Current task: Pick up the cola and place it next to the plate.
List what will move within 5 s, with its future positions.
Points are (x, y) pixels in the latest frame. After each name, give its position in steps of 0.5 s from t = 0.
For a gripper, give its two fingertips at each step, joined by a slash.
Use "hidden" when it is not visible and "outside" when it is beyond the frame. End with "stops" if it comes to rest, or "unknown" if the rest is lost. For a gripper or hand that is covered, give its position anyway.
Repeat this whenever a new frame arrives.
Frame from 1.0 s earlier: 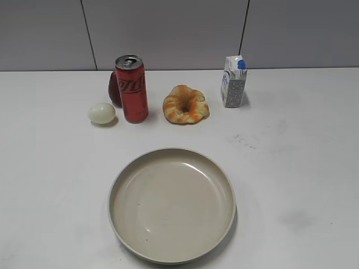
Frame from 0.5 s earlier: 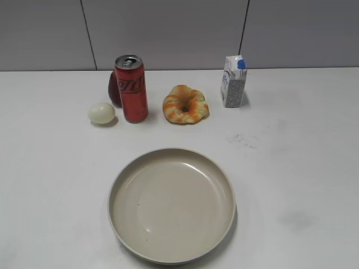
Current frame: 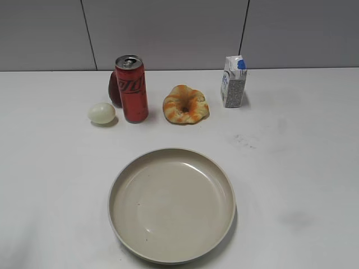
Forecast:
red cola can: (132, 89) (132, 89) (132, 89) (132, 89) (131, 87) (163, 64) (260, 132) (259, 163) (260, 162) stops
robot's left gripper: outside (36, 22)/(69, 25) (112, 47)/(141, 54) (120, 59)/(147, 68) (126, 70)/(145, 77) (160, 39)/(183, 46) (257, 100)/(285, 118) (260, 139)/(284, 160) (256, 132)/(288, 160) (193, 14)/(227, 37) outside/(32, 49)

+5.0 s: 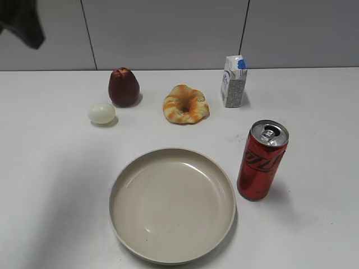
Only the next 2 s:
robot's left gripper: outside/(32, 49) outside outside stops

